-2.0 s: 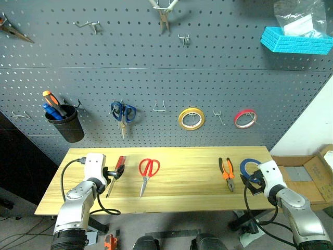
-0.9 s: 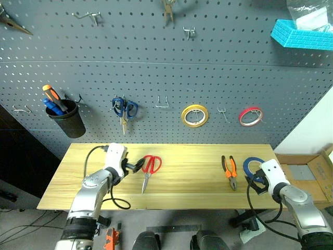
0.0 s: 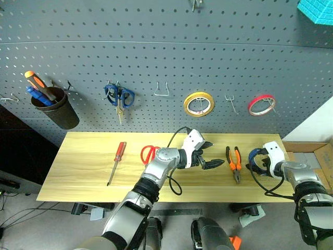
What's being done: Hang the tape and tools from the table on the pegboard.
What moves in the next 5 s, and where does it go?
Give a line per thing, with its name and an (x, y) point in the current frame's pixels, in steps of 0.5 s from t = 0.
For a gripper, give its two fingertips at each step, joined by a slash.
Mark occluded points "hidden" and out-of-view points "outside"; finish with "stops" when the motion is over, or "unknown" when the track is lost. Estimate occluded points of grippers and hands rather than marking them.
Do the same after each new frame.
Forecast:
blue tape roll: (261, 161) (261, 159) (258, 160) (256, 161) (241, 122) (228, 128) (230, 126) (223, 126) (216, 119) (231, 114) (232, 113)
orange and black pliers: (235, 164) (234, 163) (232, 165) (229, 168) (227, 171) (227, 171) (227, 171) (228, 171) (228, 167) (234, 164) (237, 164)
red-handled scissors: (148, 162) (147, 161) (147, 166) (147, 171) (148, 174) (148, 174) (148, 174) (149, 174) (148, 168) (151, 163) (151, 162)
red-handled screwdriver: (117, 163) (116, 161) (116, 166) (116, 171) hidden hidden hidden hidden (117, 170) (119, 164) (119, 162)
left gripper: (213, 144)/(225, 161) (210, 141)/(223, 157) (195, 139)/(208, 154) (180, 136)/(194, 150) (184, 127)/(199, 141) (182, 126)/(197, 140) (184, 124)/(199, 138) (184, 125)/(199, 140) (180, 162)/(194, 179) (185, 166)/(200, 182) (184, 164)/(200, 179)
right gripper: (246, 165)/(260, 158) (249, 165)/(257, 161) (247, 168)/(252, 165) (245, 172)/(248, 169) (231, 136)/(234, 131) (222, 144)/(224, 138) (224, 141)/(227, 135) (221, 151)/(231, 131) (220, 180)/(233, 171) (225, 161)/(239, 155) (229, 155)/(241, 151)

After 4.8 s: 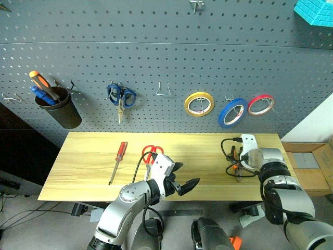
blue tape roll: (233, 113) (231, 114) (227, 113) (232, 118) (236, 122) (237, 121) (243, 119) (243, 117) (241, 117) (246, 115) (249, 116)
orange and black pliers: (236, 164) (237, 164) (228, 171) (201, 123) (174, 76) (166, 66) (168, 63) (171, 64) (175, 73) (178, 77) (185, 78)
red-handled scissors: (151, 162) (151, 162) (151, 162) (153, 165) (155, 168) (155, 166) (157, 162) (159, 159) (160, 159) (160, 157) (162, 157)
left gripper: (184, 164)/(200, 179) (184, 164)/(200, 179) (172, 155)/(190, 168) (152, 128)/(172, 138) (132, 101)/(155, 107) (142, 108)/(162, 114) (147, 109)/(167, 116) (150, 106)/(170, 114) (151, 107)/(171, 114) (151, 105)/(172, 113) (151, 104)/(172, 111)
right gripper: (227, 157)/(241, 152) (233, 153)/(241, 151) (219, 170)/(229, 165) (191, 123)/(202, 120) (164, 77)/(175, 76) (155, 67)/(168, 66) (157, 64)/(171, 63) (160, 65)/(173, 64) (165, 73)/(177, 72) (163, 85)/(186, 74) (176, 94)/(197, 81)

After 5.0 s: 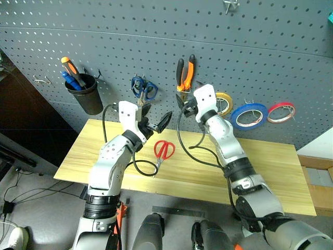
blue tape roll: (249, 116) (248, 115) (242, 114) (239, 112) (240, 111) (243, 111) (240, 112) (235, 118) (233, 122) stops
orange and black pliers: (185, 78) (181, 78) (176, 77) (175, 76) (175, 74) (175, 74) (175, 76) (175, 85) (174, 91) stops
red-handled scissors: (162, 157) (160, 158) (157, 157) (157, 156) (156, 155) (154, 155) (157, 140) (140, 128) (131, 107) stops
left gripper: (151, 104)/(172, 111) (151, 111)/(171, 119) (150, 138)/(168, 143) (145, 161)/(161, 165) (145, 165)/(154, 168) (147, 164)/(151, 166) (151, 153)/(156, 154) (137, 145)/(142, 146) (129, 126)/(134, 127) (130, 127)/(136, 127) (128, 129)/(141, 130)
right gripper: (176, 94)/(197, 81) (181, 104)/(203, 89) (186, 139)/(202, 119) (187, 166)/(197, 143) (187, 172)/(194, 148) (187, 174)/(194, 149) (190, 153)/(204, 133) (193, 140)/(212, 121) (190, 133)/(209, 113) (188, 132)/(206, 111) (187, 132)/(205, 110)

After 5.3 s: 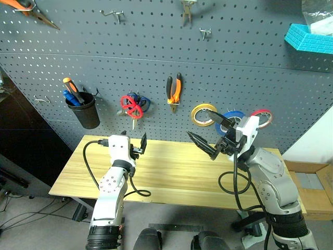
blue tape roll: (231, 123) (232, 120) (245, 112) (245, 105) (247, 104) (243, 110) (236, 121) (237, 124) (232, 123) stops
orange and black pliers: (174, 93) (171, 89) (177, 74) (174, 64) (174, 63) (174, 71) (176, 89) (180, 92) (176, 92) stops
red-handled scissors: (130, 108) (133, 109) (135, 96) (124, 89) (125, 88) (130, 95) (137, 107) (140, 108) (135, 108) (136, 109) (138, 109)
red-handled screwdriver: hidden (124, 164) (125, 153) (120, 147) (119, 149) (110, 143) (88, 116) (74, 54) (62, 45) (62, 49) (63, 51)
left gripper: (125, 131)/(146, 132) (120, 153)/(140, 154) (106, 139)/(123, 141) (113, 137)/(128, 139) (118, 138)/(125, 139) (109, 134)/(116, 135) (85, 109)/(92, 109) (70, 46)/(78, 46) (58, 37)/(66, 37) (58, 41)/(65, 40) (58, 44)/(66, 43)
right gripper: (187, 131)/(205, 110) (173, 159)/(187, 135) (147, 152)/(160, 127) (148, 148)/(161, 126) (152, 147)/(167, 125) (158, 133)/(176, 113) (157, 101)/(181, 85) (147, 84)/(171, 70) (150, 89)/(172, 75) (152, 92)/(175, 79) (155, 95)/(177, 82)

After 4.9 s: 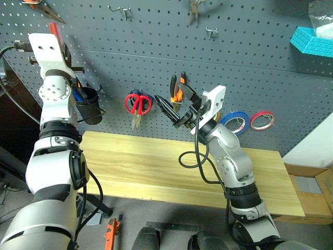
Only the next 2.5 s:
blue tape roll: (234, 123) (233, 123) (234, 120) (237, 116) stops
orange and black pliers: (177, 92) (177, 91) (176, 88) (177, 81) stops
red-handled scissors: (138, 109) (136, 108) (135, 106) (133, 100) stops
red-handled screwdriver: (62, 51) (65, 52) (71, 60) (79, 83) (83, 84) (82, 85)
left gripper: (58, 43)/(65, 42) (61, 45)/(69, 44) (65, 50)/(75, 49) (62, 58)/(82, 57) (71, 69)/(99, 70) (118, 106)/(145, 106)
right gripper: (155, 95)/(177, 82) (156, 95)/(179, 83) (158, 96)/(181, 84) (160, 101)/(183, 89) (166, 107)/(189, 95) (190, 130)/(214, 118)

